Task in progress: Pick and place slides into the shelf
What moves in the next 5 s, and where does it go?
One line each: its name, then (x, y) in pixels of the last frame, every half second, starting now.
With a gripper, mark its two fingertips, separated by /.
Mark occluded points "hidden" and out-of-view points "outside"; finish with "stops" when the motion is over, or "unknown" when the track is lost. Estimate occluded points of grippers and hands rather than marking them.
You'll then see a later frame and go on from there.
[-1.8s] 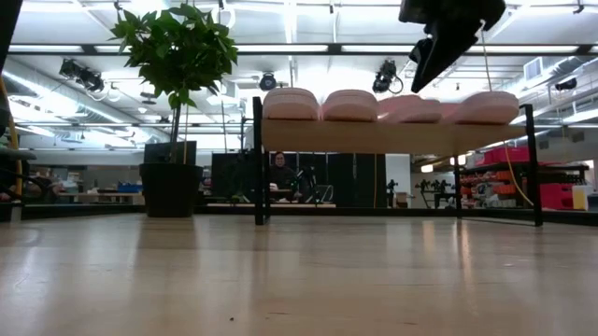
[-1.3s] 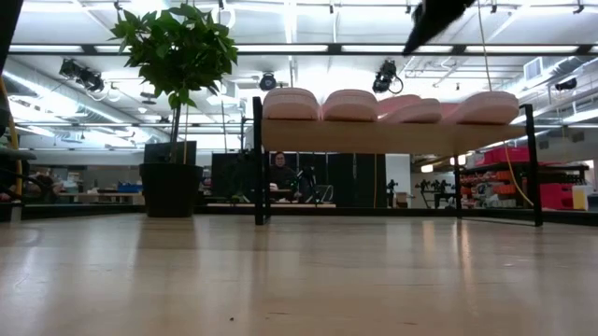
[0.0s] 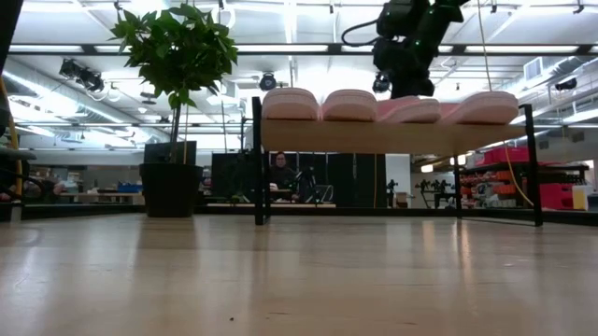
pink slide sandal: (408, 111) (404, 110) (400, 109) (400, 108) (400, 106) stops
pink slide sandal: (291, 106) (284, 105) (278, 103) (278, 103) (278, 103) (278, 102) (277, 101) (277, 100) (276, 99) (272, 98) (269, 96)
pink slide sandal: (349, 107) (344, 106) (339, 105) (339, 105) (339, 105) (339, 104) (339, 103) (338, 102) (338, 101) (335, 99) (334, 98)
wooden shelf with black metal legs: (392, 147) (387, 146) (382, 145) stops
robot's right gripper: (388, 114)/(389, 114) (378, 121)/(378, 122) (378, 111)/(378, 111) (383, 110)/(383, 110) (378, 128)/(378, 128) (376, 122)/(376, 122) (376, 102)/(378, 107) (376, 101)/(383, 114) (382, 97)/(387, 111) (383, 101)/(385, 106) (380, 97)/(381, 99)

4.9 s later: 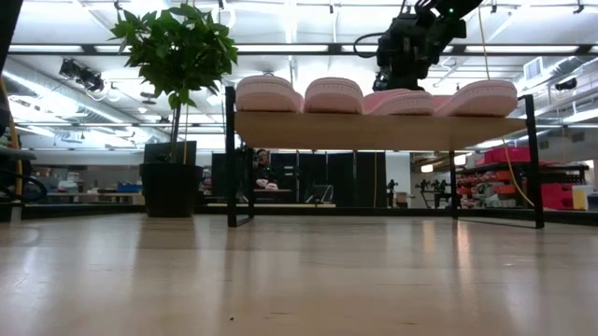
pink slide sandal: (398, 104) (398, 104) (398, 104) (399, 102) (400, 96) (405, 89) (407, 92) stops
pink slide sandal: (269, 96) (269, 96) (269, 96) (268, 95) (265, 93) (260, 90) (257, 88) stops
pink slide sandal: (334, 98) (334, 98) (334, 98) (333, 97) (331, 96) (326, 93) (326, 89) stops
pink slide sandal: (471, 101) (471, 101) (471, 101) (472, 100) (476, 98) (485, 92) (489, 91) stops
robot's right gripper: (382, 98)/(382, 98) (390, 94)/(388, 100) (383, 84)/(377, 82) (376, 107)/(373, 105) (372, 103)/(372, 103) (378, 86)/(378, 86) (377, 85)/(377, 85) (383, 107)/(383, 107) (378, 80)/(375, 89) (400, 92)/(400, 92) (404, 106)/(404, 106)

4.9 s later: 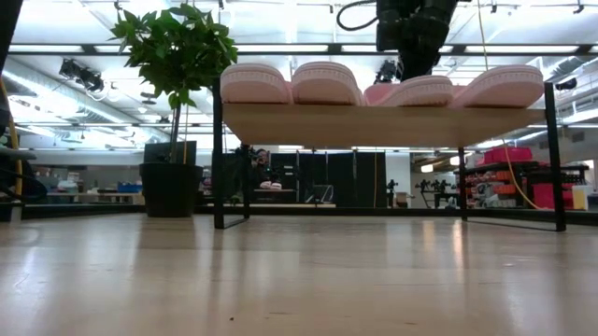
pink slide sandal: (408, 94) (408, 94) (407, 88) (406, 82) (405, 75) (407, 92) (407, 93) (404, 94) (401, 94) stops
robot's right gripper: (405, 102)/(404, 102) (401, 119)/(401, 119) (392, 109)/(392, 109) (399, 123)/(399, 123) (399, 128)/(399, 128) (399, 112)/(399, 112) (426, 89)/(426, 89) (409, 105)/(409, 105) (405, 106)/(405, 106) (405, 100)/(405, 100) (395, 110)/(395, 110)

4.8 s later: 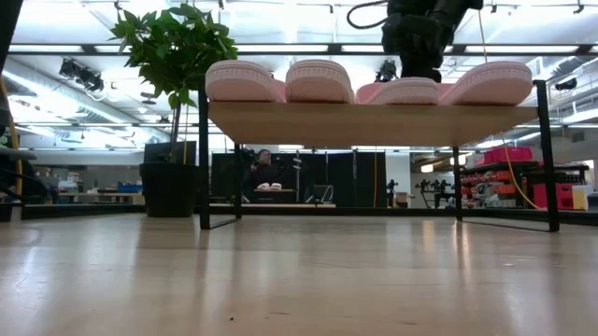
robot's right gripper: (396, 100)/(396, 100) (395, 116)/(395, 116) (394, 126)/(394, 126) (395, 133)/(395, 133) (394, 127)/(394, 127) (367, 100)/(367, 100) (361, 109)/(361, 109) (358, 98)/(358, 99) (395, 37)/(395, 38) outside (498, 30)/(497, 30)

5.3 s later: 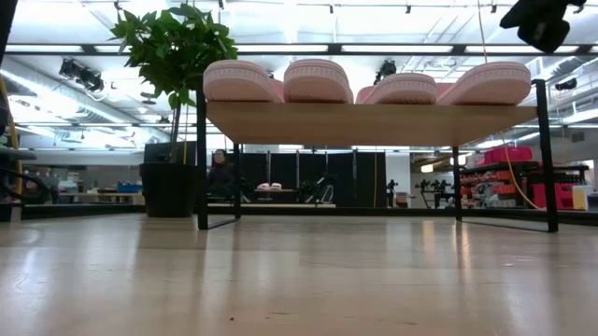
robot's left gripper: outside outside outside (211, 8)/(211, 8) (181, 25)/(181, 24) (173, 41)/(173, 41) (165, 37)/(165, 37) (155, 20)/(155, 20) (157, 67)/(157, 66) (149, 79)/(149, 78) (151, 81)/(149, 76)
robot's right gripper: (501, 25)/(501, 25) (509, 25)/(509, 25) (505, 28)/(505, 29) (502, 31)/(502, 32) (502, 33)/(502, 34) (509, 44)/(509, 45) (509, 45)/(510, 46) (509, 45)/(510, 46) (509, 45)/(510, 46) (513, 49)/(513, 50) (523, 36)/(523, 36)

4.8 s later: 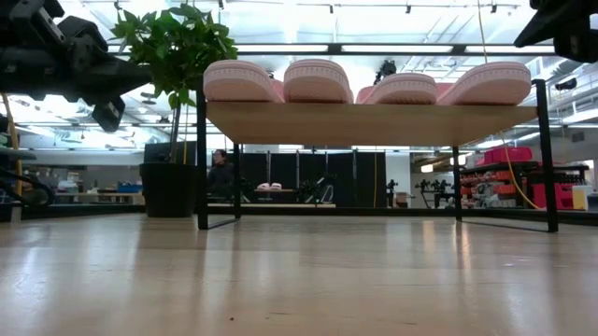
robot's right gripper: (515, 46)/(515, 47) outside outside outside (487, 29)/(487, 29) (484, 31)/(483, 32) (474, 52)/(473, 53) stops

